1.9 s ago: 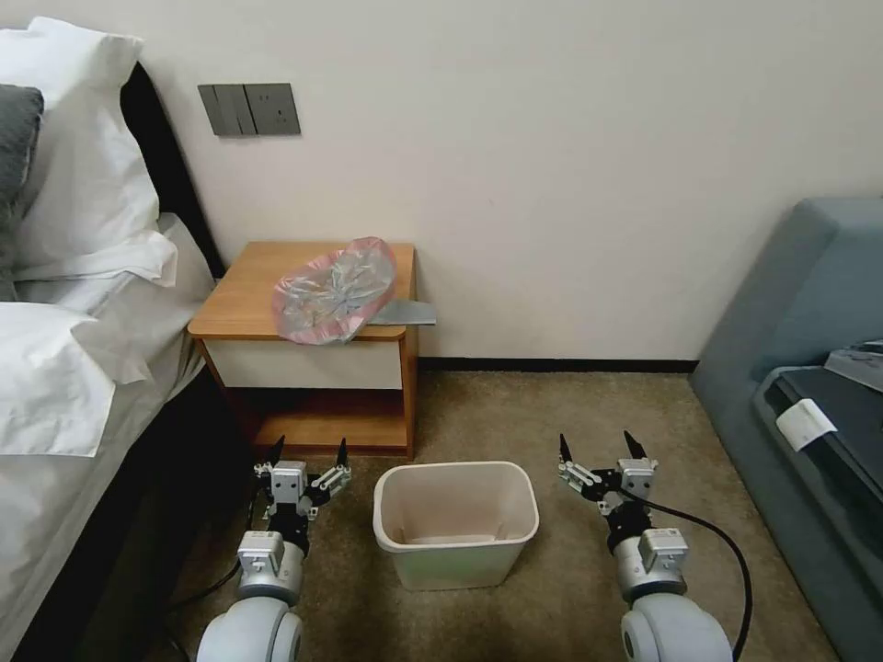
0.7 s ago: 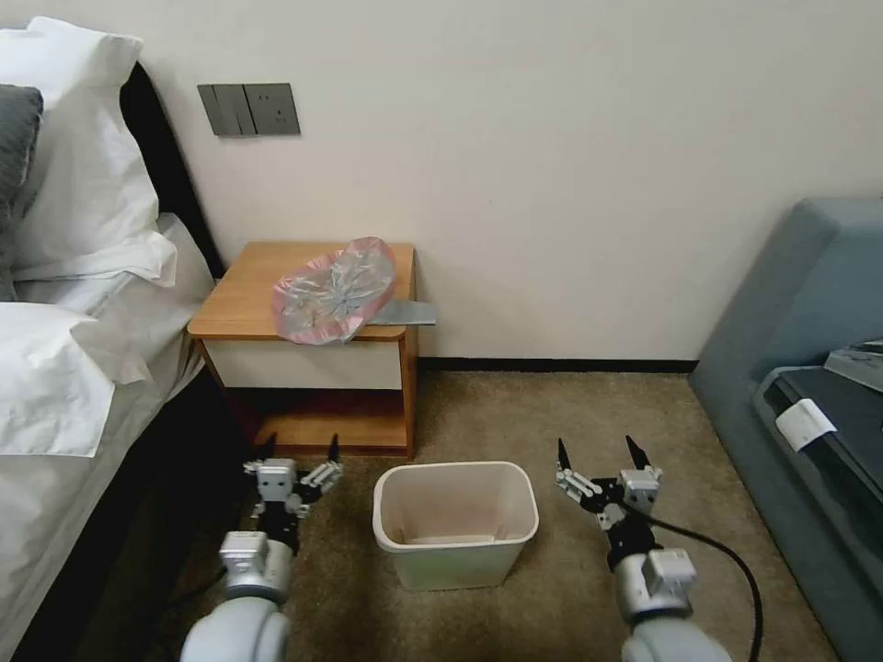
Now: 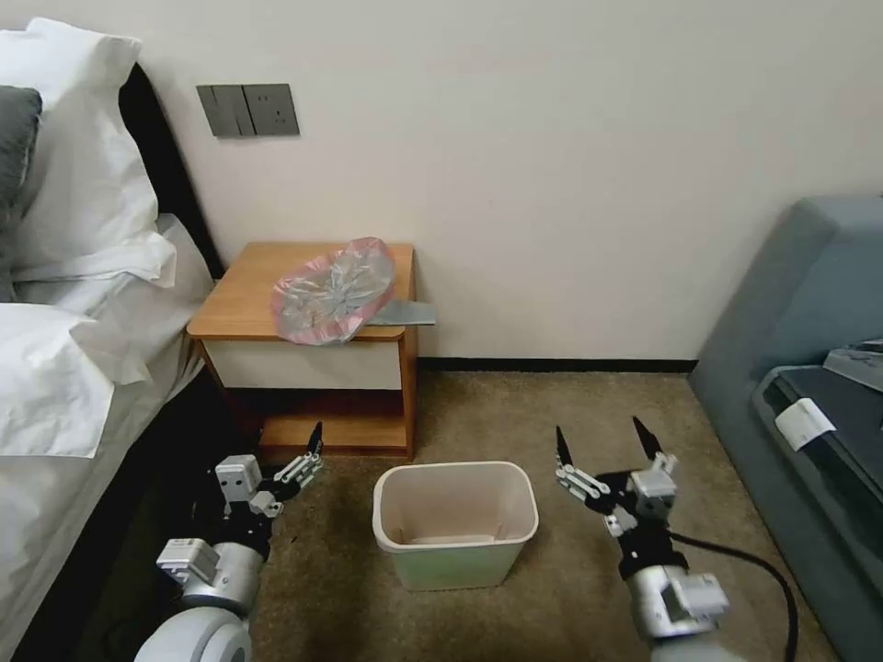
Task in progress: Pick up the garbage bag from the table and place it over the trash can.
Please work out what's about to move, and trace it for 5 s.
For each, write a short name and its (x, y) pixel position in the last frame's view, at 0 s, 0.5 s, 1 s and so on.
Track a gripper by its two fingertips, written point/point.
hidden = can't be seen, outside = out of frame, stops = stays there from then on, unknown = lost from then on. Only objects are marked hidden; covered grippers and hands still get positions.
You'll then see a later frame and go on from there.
gray and pink garbage bag: (344, 294) (344, 294) (344, 294) (344, 294) (344, 294) (349, 295) (355, 335) (372, 409) (385, 463) (395, 491) (403, 495)
robot's left gripper: (260, 426)/(320, 421) (241, 435)/(304, 427) (248, 444)/(309, 434) (250, 449)/(310, 439) (247, 447)/(306, 435) (243, 447)/(303, 434) (220, 448)/(281, 433) (211, 445)/(270, 427) (218, 446)/(276, 427) (225, 442)/(283, 425) (237, 445)/(296, 430)
robot's right gripper: (636, 422)/(561, 430) (541, 321)/(495, 365) (453, 298)/(439, 344) (434, 287)/(428, 331) (424, 298)/(421, 316) (425, 307)/(425, 307) (433, 327)/(433, 327) (463, 411)/(463, 412) (479, 467)/(478, 468) (487, 481)/(486, 481) (505, 461)/(497, 496)

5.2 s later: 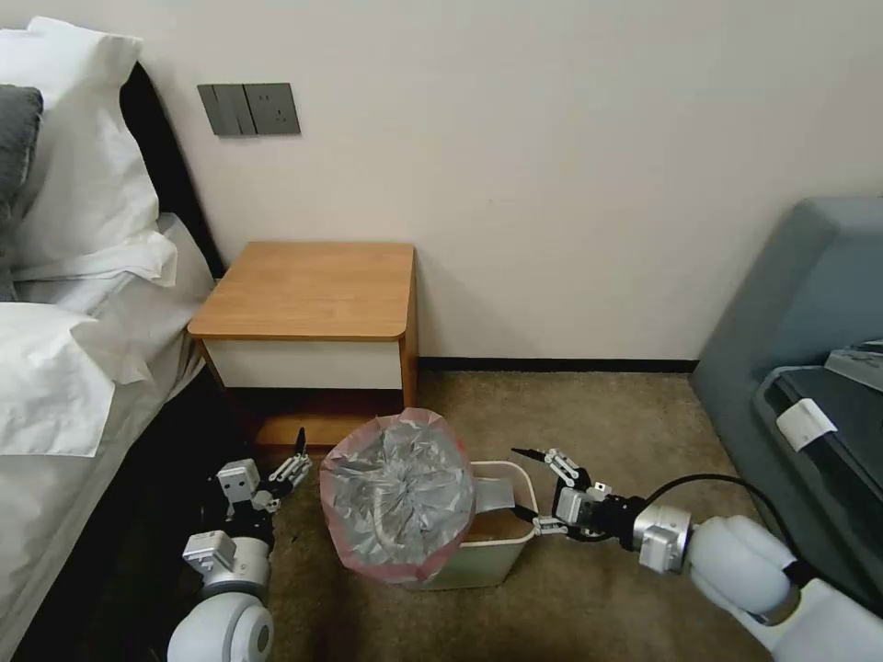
gray and pink garbage bag: (406, 495) (413, 494) (411, 490) (411, 489) (410, 488) (408, 487) (411, 487) (417, 505) (399, 494) (381, 450) (380, 440)
pale green trash can: (455, 523) (455, 523) (455, 523) (455, 523) (455, 523) (455, 523) (455, 523) (459, 536) (445, 520) (436, 463) (437, 455)
robot's left gripper: (243, 440)/(302, 427) (277, 435)/(337, 429) (324, 434)/(385, 435) (379, 477)/(429, 473) (365, 485)/(407, 482) (347, 492)/(402, 488) (372, 494)/(404, 492) (389, 501)/(393, 501) (373, 477)/(377, 476) (354, 439)/(359, 439) (353, 426)/(358, 426)
robot's right gripper: (516, 450)/(506, 498) (538, 437)/(529, 506) (562, 438)/(549, 508) (552, 454)/(536, 526) (552, 471)/(536, 544) (558, 483)/(540, 557) (557, 488)/(539, 562) (557, 489)/(539, 563) (556, 443)/(509, 501) (500, 419)/(450, 442) (466, 432)/(413, 439)

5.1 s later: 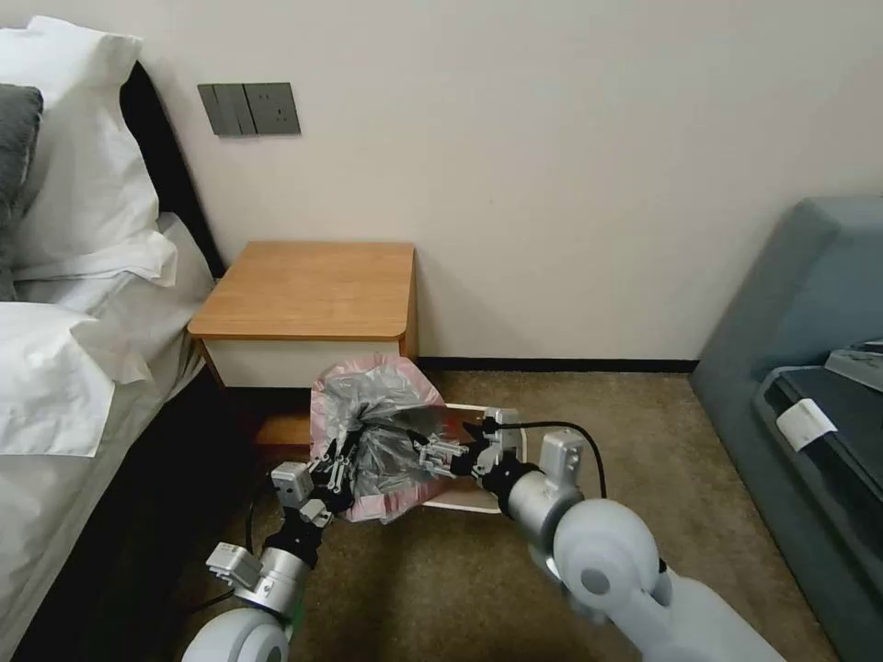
gray and pink garbage bag: (379, 439) (379, 439) (378, 440) (376, 439) (378, 443) (396, 437) (417, 428) (419, 424) (418, 422) (420, 428) (430, 442)
pale green trash can: (437, 454) (435, 455) (434, 456) (432, 454) (434, 458) (435, 460) (435, 462) (424, 453) (412, 442) (409, 442) (419, 456)
robot's left gripper: (354, 424)/(358, 425) (348, 423)/(352, 423) (350, 425)/(354, 425) (350, 424)/(354, 425) (351, 430)/(355, 429) (353, 427)/(358, 427) (353, 422)/(357, 424) (337, 414)/(342, 415) (336, 412)/(340, 412) (321, 414)/(326, 414) (345, 410)/(350, 412)
robot's right gripper: (466, 429)/(412, 436) (447, 423)/(404, 431) (429, 425)/(415, 429) (422, 425)/(421, 425) (417, 417)/(417, 417) (479, 379)/(479, 380) (515, 391)/(515, 391) (525, 418)/(525, 419) (547, 416)/(543, 419) (533, 400)/(503, 439) (515, 341)/(475, 405)

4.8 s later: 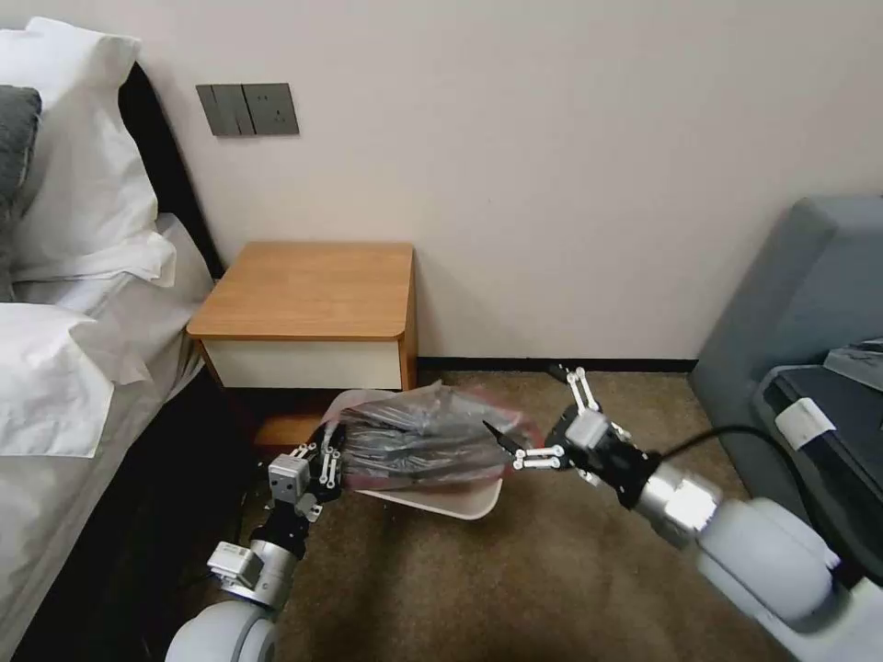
gray and pink garbage bag: (425, 439) (437, 448) (443, 452) (449, 456) (435, 450) (401, 432) (382, 419) (370, 407) stops
pale green trash can: (415, 452) (425, 462) (432, 469) (440, 476) (429, 472) (402, 454) (389, 442) (380, 431) stops
robot's left gripper: (340, 411)/(345, 413) (351, 415)/(356, 416) (364, 426)/(369, 428) (373, 431)/(378, 434) (360, 418)/(365, 421) (311, 431)/(316, 431) (295, 424)/(300, 423) (296, 422)/(301, 421) (302, 419)/(307, 418) (300, 418)/(305, 418) (295, 421)/(300, 420)
robot's right gripper: (532, 360)/(489, 420) (456, 338)/(424, 404) (410, 337)/(384, 403) (408, 321)/(382, 384) (463, 314)/(433, 374) (499, 324)/(436, 370) (457, 425)/(399, 419) (447, 442)/(391, 429) (441, 436)/(387, 421) (424, 427)/(394, 420) (406, 426)/(406, 426)

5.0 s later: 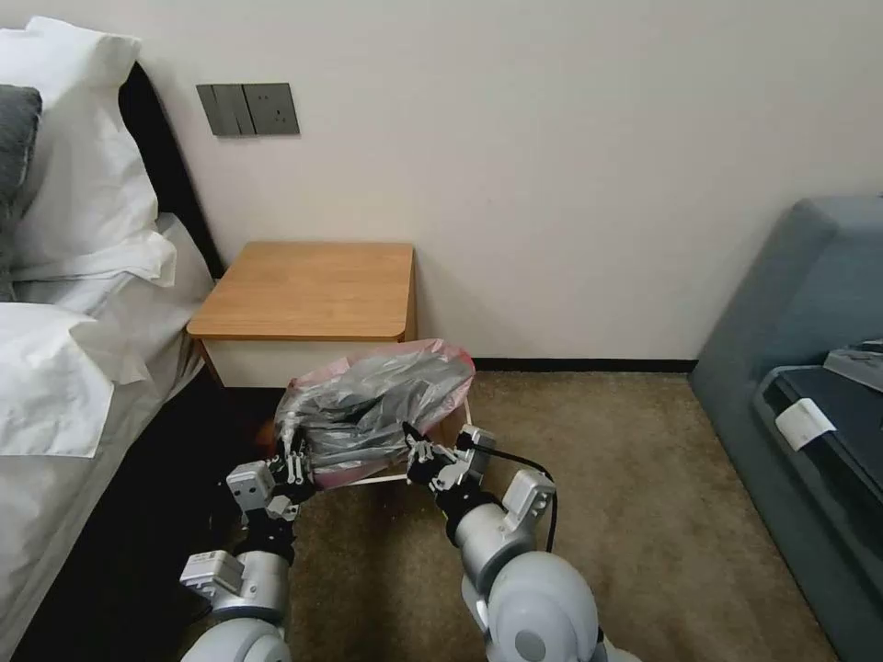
gray and pink garbage bag: (371, 410) (366, 411) (363, 415) (374, 420) (378, 427) (379, 433) (381, 443) (384, 443) (386, 444) (393, 432) (405, 421)
pale green trash can: (379, 429) (370, 415) (364, 419) (378, 419) (384, 418) (377, 414) (378, 421) (380, 424) (381, 427) (391, 429) (403, 426)
robot's left gripper: (295, 421)/(300, 420) (287, 423)/(291, 421) (281, 427)/(285, 425) (290, 427)/(293, 424) (303, 426)/(306, 423) (300, 424)/(303, 421) (300, 422)/(304, 419) (303, 421)/(306, 418) (302, 423)/(306, 420) (311, 416)/(315, 415) (322, 411)/(326, 410)
robot's right gripper: (406, 426)/(406, 426) (412, 436)/(412, 436) (436, 446)/(436, 446) (449, 454)/(449, 454) (471, 463)/(465, 464) (499, 453)/(458, 477) (521, 410)/(456, 437) (492, 420)/(445, 438) (470, 425)/(459, 429) (478, 412)/(478, 413) (503, 392)/(503, 392)

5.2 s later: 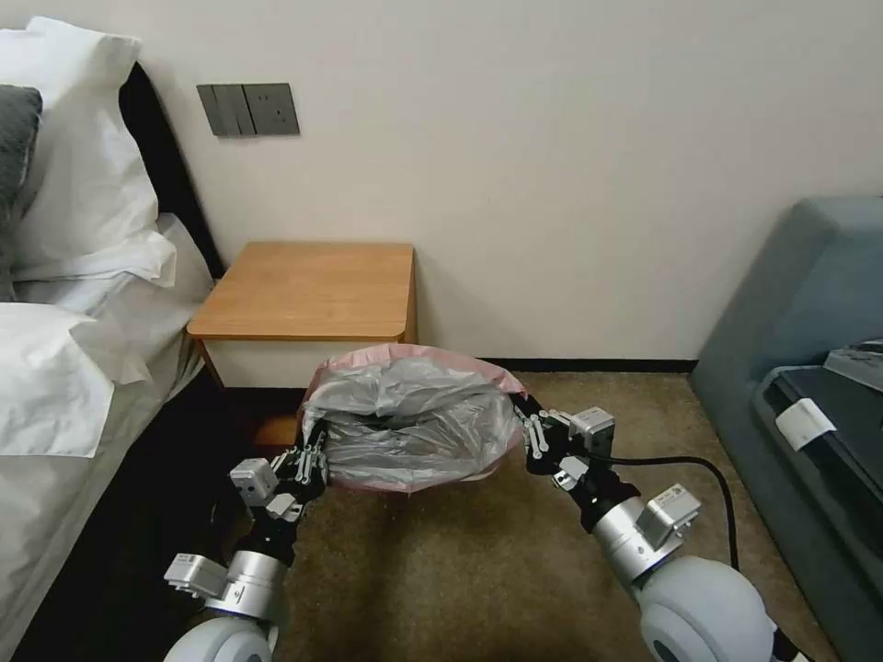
gray and pink garbage bag: (410, 418) (417, 418) (425, 418) (430, 421) (421, 417) (405, 420) (401, 434) (411, 447) (414, 451) stops
pale green trash can: (407, 425) (415, 423) (423, 421) (430, 423) (421, 419) (405, 421) (401, 435) (412, 448) (415, 452) stops
robot's left gripper: (320, 410)/(324, 410) (321, 398)/(324, 396) (335, 415)/(338, 412) (347, 417)/(350, 414) (346, 415)/(349, 412) (326, 417)/(330, 414) (315, 421)/(319, 419) (345, 428)/(351, 427) stops
robot's right gripper: (509, 388)/(509, 388) (506, 406)/(506, 406) (512, 407)/(512, 408) (516, 410)/(515, 410) (519, 420)/(518, 420) (546, 423)/(521, 449) (587, 354)/(514, 400) (469, 381)/(436, 432) (432, 438)/(427, 447) (403, 455)/(403, 455) (387, 447)/(387, 448)

